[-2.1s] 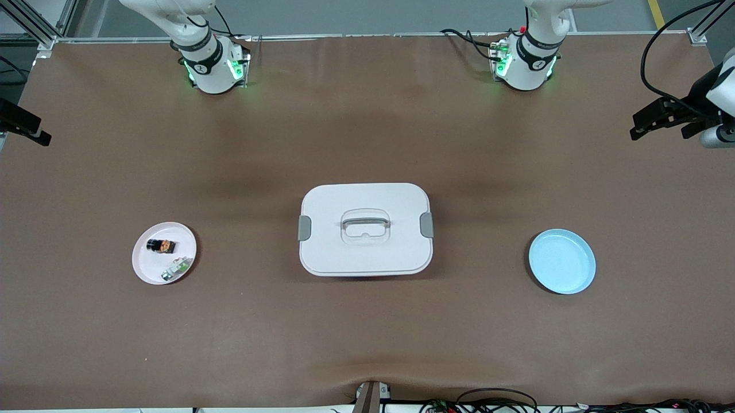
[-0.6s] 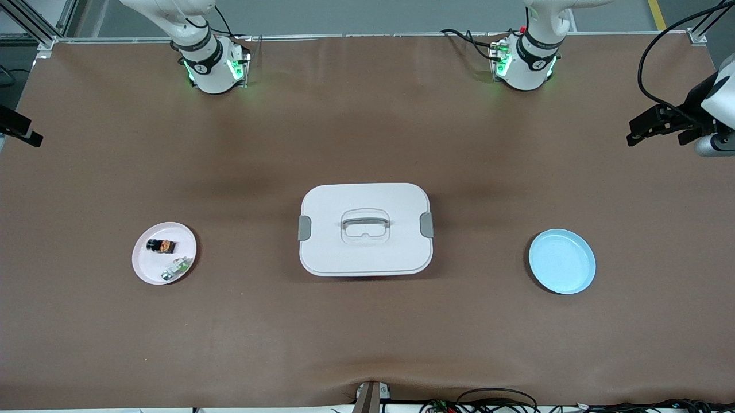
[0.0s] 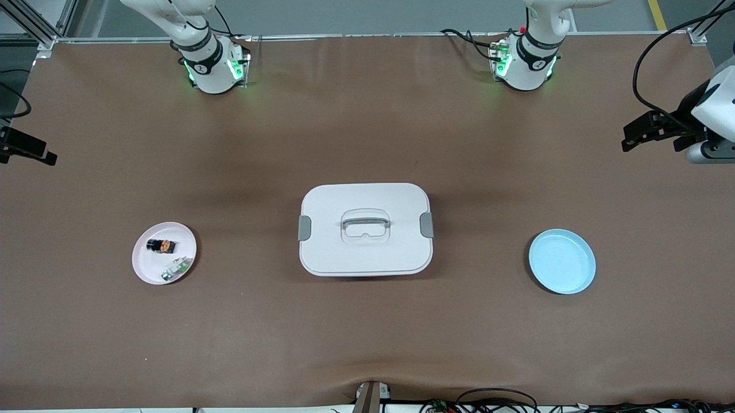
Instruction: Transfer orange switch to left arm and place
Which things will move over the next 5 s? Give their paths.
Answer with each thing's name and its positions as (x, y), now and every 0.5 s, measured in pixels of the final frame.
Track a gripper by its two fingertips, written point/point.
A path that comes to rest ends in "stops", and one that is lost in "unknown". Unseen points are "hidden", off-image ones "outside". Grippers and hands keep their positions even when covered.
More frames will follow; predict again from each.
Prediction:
robot's left gripper: (626, 148)/(673, 147) (624, 147)/(672, 147) (624, 149)/(672, 148) (630, 153)/(678, 151) (640, 157)/(687, 154) (639, 157)/(686, 154) (640, 157)/(687, 154) (646, 161)/(692, 156) (647, 164)/(692, 159) (658, 166)/(703, 160) (657, 166)/(703, 161)
robot's right gripper: (9, 158)/(53, 160) (17, 170)/(59, 172) (43, 192)/(80, 196) (72, 205)/(106, 210) (102, 214)/(133, 219) (117, 226)/(146, 233) (129, 236)/(156, 243) (139, 239)/(166, 247) stops

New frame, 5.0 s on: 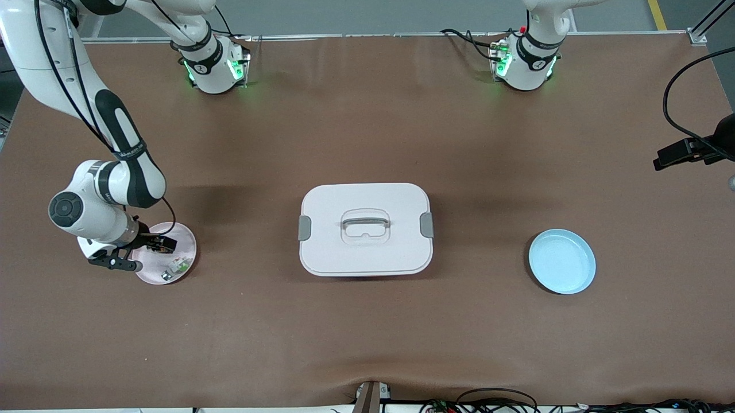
orange and black switch: (161, 245) (161, 245) (160, 240) (165, 226) (189, 211) (222, 199) (234, 173) (254, 139) (275, 128) (270, 116) (270, 116)
robot's left gripper: (657, 166)/(703, 161) (657, 166)/(703, 161) (656, 166)/(702, 161) (646, 166)/(692, 163) (646, 166)/(692, 162) (631, 162)/(676, 160) (623, 153)/(661, 158) (598, 140)/(624, 152) (556, 105)/(575, 126) (485, 85)/(503, 111) (437, 40)/(462, 69)
robot's right gripper: (143, 243)/(171, 248) (148, 243)/(169, 247) (152, 233)/(171, 241) (152, 212)/(168, 226) (191, 193)/(205, 215) (225, 181)/(235, 210) (235, 156)/(240, 191) (261, 117)/(263, 159) (284, 108)/(281, 152) (278, 93)/(274, 139) (278, 93)/(274, 139)

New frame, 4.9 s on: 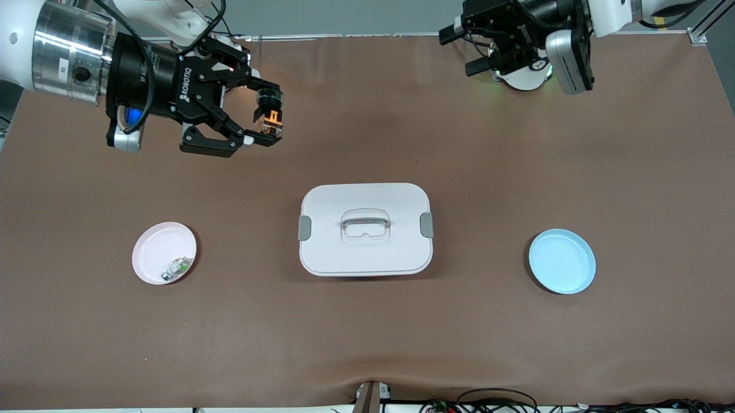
orange and black switch: (270, 116) (270, 116) (275, 102) (286, 96) (300, 97) stops
robot's left gripper: (440, 43)/(465, 72) (377, 34)/(406, 63) (337, 20)/(370, 54) (300, 12)/(337, 52) (292, 27)/(328, 65) (298, 78)/(336, 104) (292, 74)/(329, 102) (287, 81)/(323, 108) (271, 90)/(307, 116) (272, 92)/(309, 117) (277, 102)/(296, 115)
robot's right gripper: (278, 93)/(274, 139) (278, 93)/(274, 138) (284, 87)/(280, 132) (290, 70)/(289, 112) (307, 80)/(307, 119) (305, 81)/(305, 119) stops

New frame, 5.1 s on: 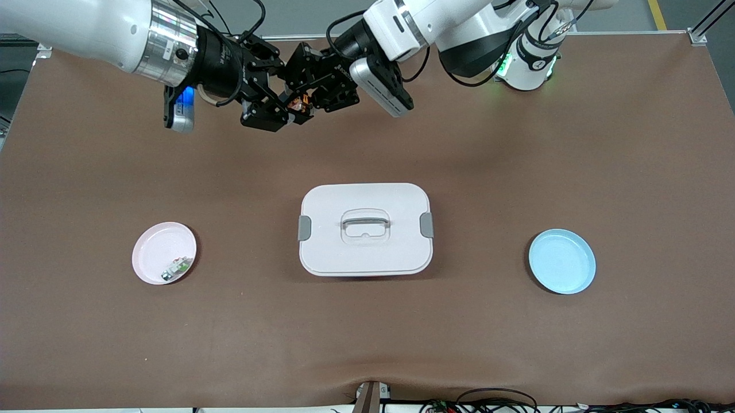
orange and black switch: (299, 98) (299, 98) (308, 110) (317, 122) (324, 134) (314, 143) (304, 151) (302, 155) (305, 157) (319, 153) (348, 145)
robot's left gripper: (278, 103)/(293, 113) (279, 104)/(293, 113) (280, 105)/(294, 113) (294, 103)/(309, 111) (306, 136)/(320, 141) (289, 152)/(302, 156) (287, 153)/(300, 157) (287, 153)/(300, 157) (290, 155)/(303, 159) (304, 153)/(317, 156) (333, 143)/(347, 146)
robot's right gripper: (301, 82)/(306, 117) (302, 82)/(306, 118) (295, 77)/(300, 124) (269, 85)/(278, 130) (206, 105)/(221, 142) (170, 124)/(195, 152) (161, 137)/(188, 163) (210, 157)/(224, 190) (263, 150)/(274, 183) (285, 146)/(294, 179) (299, 144)/(304, 179)

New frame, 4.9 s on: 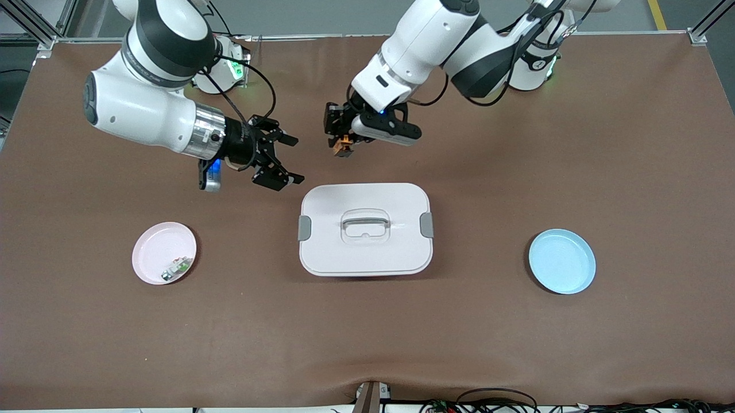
orange and black switch: (343, 146) (390, 140) (440, 138) (511, 158) (572, 177) (600, 192) (609, 208) (615, 224) (598, 237) (582, 251) (570, 257)
robot's left gripper: (329, 144)/(343, 147) (370, 136)/(384, 137) (423, 134)/(437, 135) (498, 155)/(511, 154) (563, 174)/(576, 173) (591, 194)/(604, 192) (609, 218)/(621, 214) (611, 239)/(615, 228) (590, 250)/(591, 238) (580, 260)/(580, 248) (570, 265)/(570, 254)
robot's right gripper: (297, 144)/(302, 179) (319, 143)/(323, 177) (320, 141)/(324, 175) (261, 145)/(272, 175) (203, 162)/(224, 183) (129, 172)/(161, 184) (63, 171)/(103, 175) (26, 157)/(72, 162) (3, 147)/(52, 154) (14, 143)/(63, 147) (13, 142)/(59, 146)

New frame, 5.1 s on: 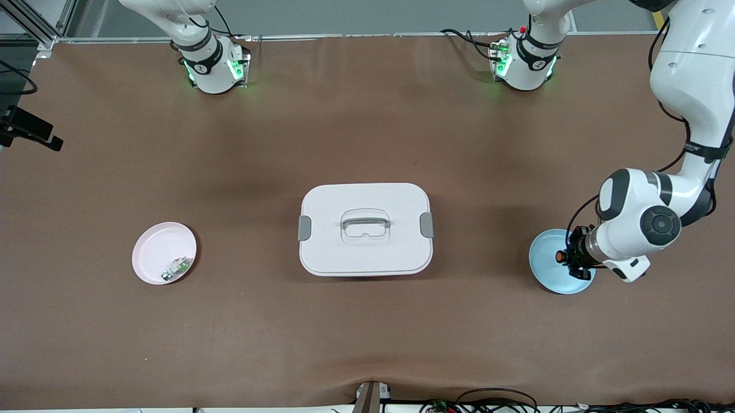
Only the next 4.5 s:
robot's left gripper: (567, 265)/(567, 253) (561, 265)/(561, 253) (561, 266)/(561, 255) (565, 278)/(566, 252) (576, 282)/(582, 251) (586, 256)/(613, 240) (598, 249)/(632, 242) (630, 235)/(671, 228) (668, 202)/(716, 194) (669, 189)/(719, 184)

